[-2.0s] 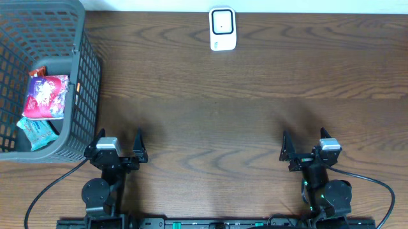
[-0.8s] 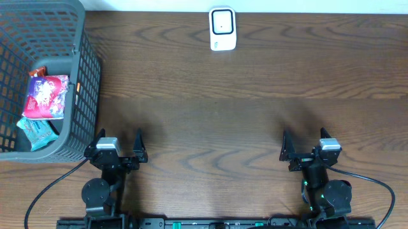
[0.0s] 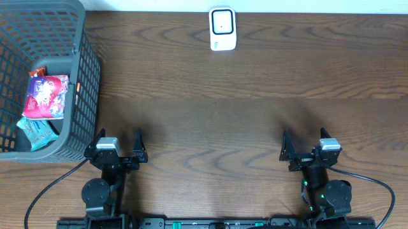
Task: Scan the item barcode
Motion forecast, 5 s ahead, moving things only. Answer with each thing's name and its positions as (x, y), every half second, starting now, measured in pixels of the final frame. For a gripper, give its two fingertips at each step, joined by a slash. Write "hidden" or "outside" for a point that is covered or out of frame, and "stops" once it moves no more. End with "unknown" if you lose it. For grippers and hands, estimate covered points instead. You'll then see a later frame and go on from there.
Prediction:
pink and purple packet: (46, 97) (46, 97) (46, 97) (46, 97) (46, 97) (46, 97) (46, 97) (46, 97) (47, 94) (50, 77) (22, 35)
robot's left gripper: (106, 129)/(139, 130) (129, 130)/(155, 134) (130, 121)/(156, 136) (119, 118)/(148, 136) (102, 97)/(139, 115) (34, 43)/(70, 26) outside/(20, 65) (27, 119)/(47, 92) (51, 121)/(63, 97) (60, 98)/(61, 95) (2, 31)/(4, 29)

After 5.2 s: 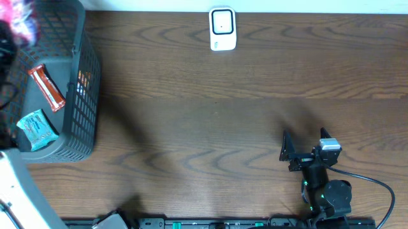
pink and purple packet: (10, 19) (154, 35) (237, 83) (234, 103) stops
robot's left gripper: (11, 26)/(12, 23) (175, 41)/(177, 40) (222, 91)/(238, 89) (180, 61)/(207, 57) outside/(20, 21) (19, 95)/(46, 74) (46, 103)/(69, 87) (59, 102)/(80, 89) (62, 90)/(87, 82) (66, 93)/(86, 87) (75, 92)/(76, 92)

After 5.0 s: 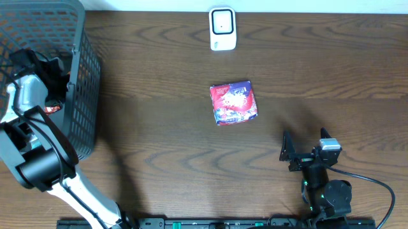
red snack bar: (46, 89) (46, 90) (46, 90) (46, 90) (45, 90) (35, 62) (43, 26) (138, 41) (187, 78) (202, 99) (202, 99)
robot's left gripper: (74, 92)/(75, 92) (25, 60)/(39, 53) (29, 85)/(51, 73) (38, 100)/(58, 89) (49, 97)/(50, 96) (19, 65)/(20, 64) (46, 16)/(47, 15) (152, 52)/(153, 52) (189, 87)/(190, 87) (187, 91)/(210, 88) (96, 28)/(124, 17)

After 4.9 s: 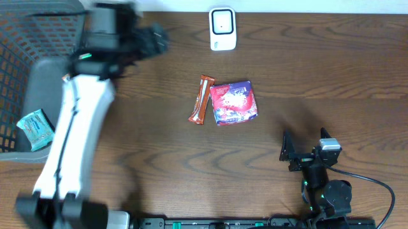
small orange packet: (75, 77) hidden (75, 77) (75, 77) (75, 77) (75, 77) (75, 77) (40, 56) (30, 24) (127, 39) (183, 68)
robot's left gripper: (138, 42)/(164, 34) outside/(23, 34) outside/(27, 57) (37, 76)/(62, 68) (45, 75)/(68, 69) (64, 73)/(86, 72) (79, 77)/(80, 76) (49, 64)/(51, 63) (8, 27)/(9, 26) (141, 34)/(142, 33) (183, 69)/(185, 68)

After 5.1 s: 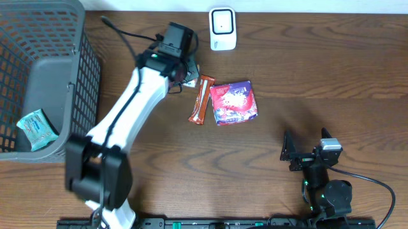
small orange packet: (190, 75) (187, 88) (186, 94) stops
teal wipes packet: (38, 130) (38, 130) (38, 130) (38, 130) (38, 130) (38, 129) (39, 128) (37, 90) (32, 28) (172, 40) (201, 69)
robot's left gripper: (183, 73)/(184, 73) (176, 90)/(187, 87) (147, 45)/(172, 41) (12, 76)/(39, 55) (12, 127)/(36, 107) (32, 133)/(55, 118) (42, 131)/(50, 126) (41, 107)/(43, 105) (39, 36)/(42, 34) (193, 48)/(196, 48) (197, 83)/(200, 83)

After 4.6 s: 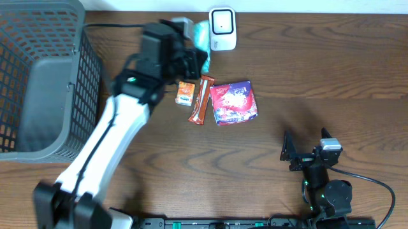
teal wipes packet: (201, 46) (201, 75) (202, 87) stops
robot's left gripper: (202, 56)/(205, 56) (197, 85)/(203, 85) (179, 67)/(205, 68) (138, 97)/(174, 96) (130, 107)/(166, 105) stops
robot's right gripper: (287, 131)/(321, 129) (287, 131)/(321, 129) (287, 131)/(321, 129) (287, 131)/(321, 129) (287, 131)/(321, 129) (275, 135)/(299, 131) (284, 129)/(298, 126) (260, 97)/(286, 101) (242, 87)/(265, 91) (243, 102)/(254, 104) (244, 104)/(244, 104)

